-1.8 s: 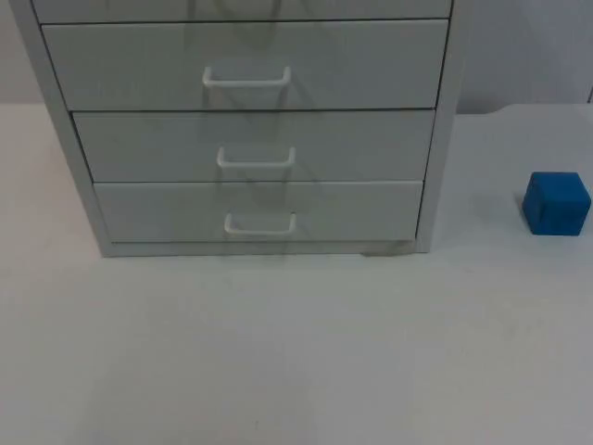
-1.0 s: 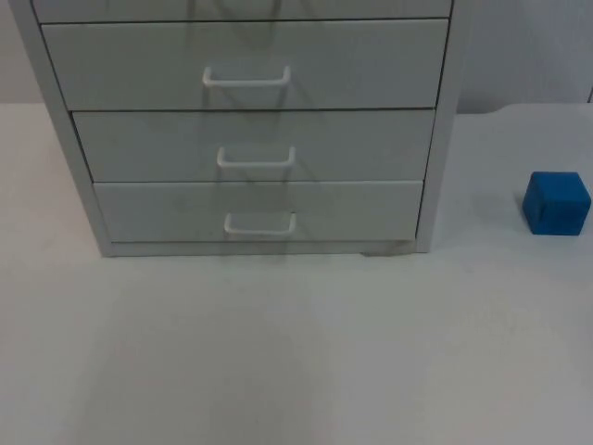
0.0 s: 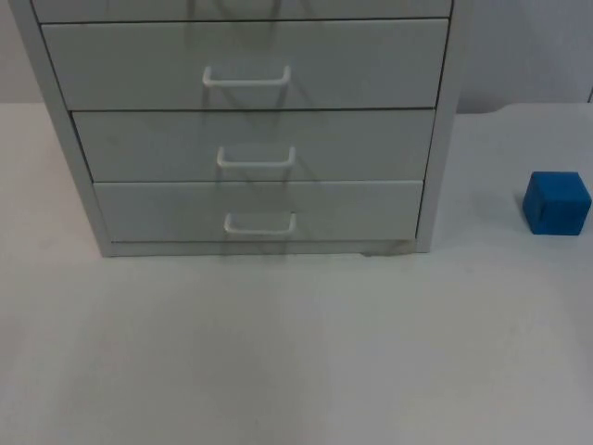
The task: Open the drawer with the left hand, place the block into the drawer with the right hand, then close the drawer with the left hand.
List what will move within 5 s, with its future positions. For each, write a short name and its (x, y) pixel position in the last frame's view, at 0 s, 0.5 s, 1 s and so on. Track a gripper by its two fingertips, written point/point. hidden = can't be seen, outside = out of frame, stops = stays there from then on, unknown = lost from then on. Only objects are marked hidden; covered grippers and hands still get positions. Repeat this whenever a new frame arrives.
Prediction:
gray drawer with white handle: (259, 211) (259, 211) (259, 211) (259, 211) (259, 211) (259, 211) (259, 211) (257, 224) (254, 240) (253, 271) (251, 290)
left gripper: outside outside outside (285, 330)/(282, 223) (284, 315)/(279, 224) (279, 296)/(275, 222) (274, 277)/(270, 219) (269, 291)/(267, 244) (265, 313)/(264, 276) (266, 374)/(263, 342) (261, 424)/(259, 383)

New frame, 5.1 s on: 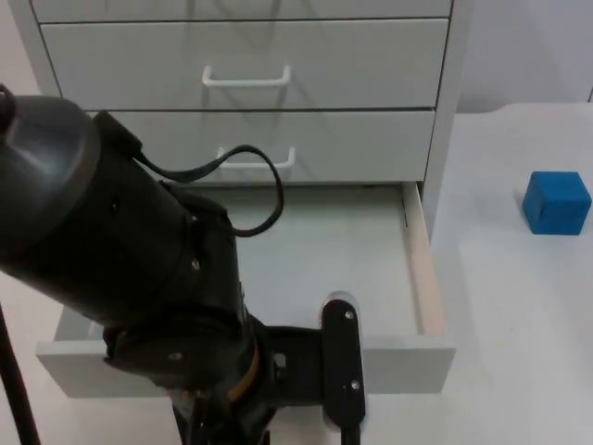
blue block: (557, 203) (557, 203) (557, 203) (557, 203) (557, 203) (557, 203) (557, 203) (557, 203) (557, 203) (559, 199) (585, 125)
gray drawer with white handle: (251, 292) (253, 286) (250, 280) stops
left gripper: (259, 432)/(258, 388) (260, 427)/(258, 377) (257, 426)/(252, 337) outside outside outside outside outside outside outside outside
right gripper: outside outside outside outside outside outside outside outside (514, 208)/(591, 199) (531, 201)/(588, 191) outside

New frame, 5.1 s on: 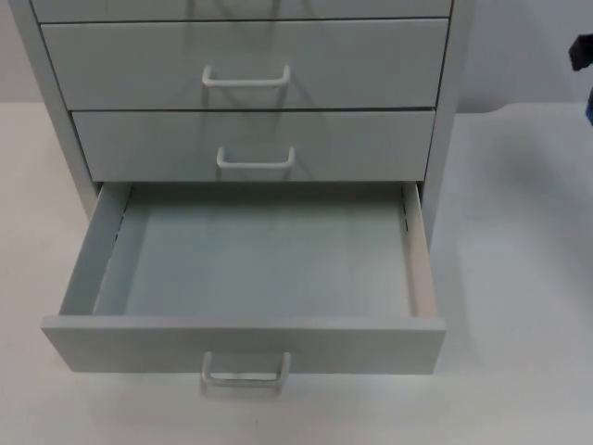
blue block: (591, 107) hidden (567, 192) (419, 184) (321, 227) (294, 277) stops
right gripper: outside outside (537, 193)/(591, 181) (391, 192)/(450, 178) (292, 238)/(353, 223) (261, 292)/(337, 273) (244, 266)/(372, 243) (240, 219)/(389, 181) (281, 260)/(427, 202) (343, 299)/(485, 233) outside

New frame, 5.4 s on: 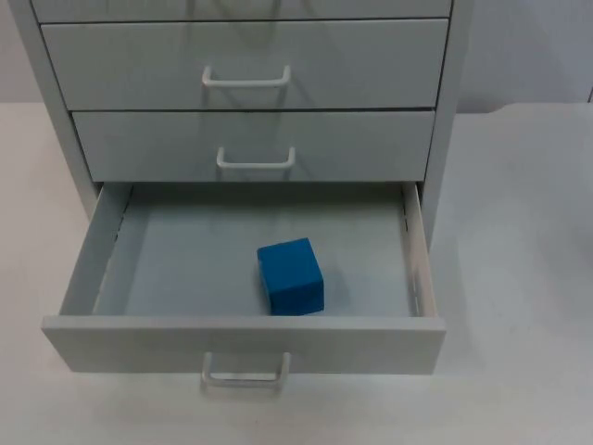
blue block: (291, 277) (291, 277) (291, 277) (291, 277) (291, 277) (291, 277) (291, 277) (293, 274) (293, 233) hidden hidden
gray drawer with white handle: (249, 279) (249, 279) (249, 279) (249, 279) (249, 279) (249, 279) (249, 279) (251, 276) (258, 249) (258, 228) (258, 215)
left gripper: outside outside outside (113, 185)/(96, 147) (226, 252)/(219, 218) (290, 338)/(286, 314) (284, 366)/(281, 348) (284, 350)/(281, 333) (274, 294)/(269, 279) (245, 253)/(240, 240) (240, 232)/(234, 220)

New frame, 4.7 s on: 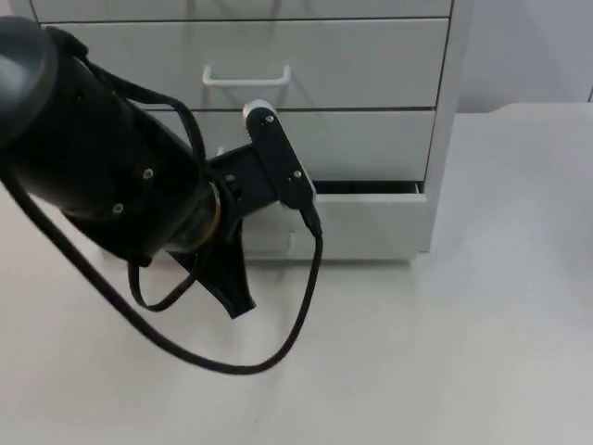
left gripper: (235, 239)/(230, 228) (240, 234)/(235, 223) (241, 246)/(235, 235) (230, 163)/(224, 148) (121, 72)/(112, 55) outside outside outside outside outside outside

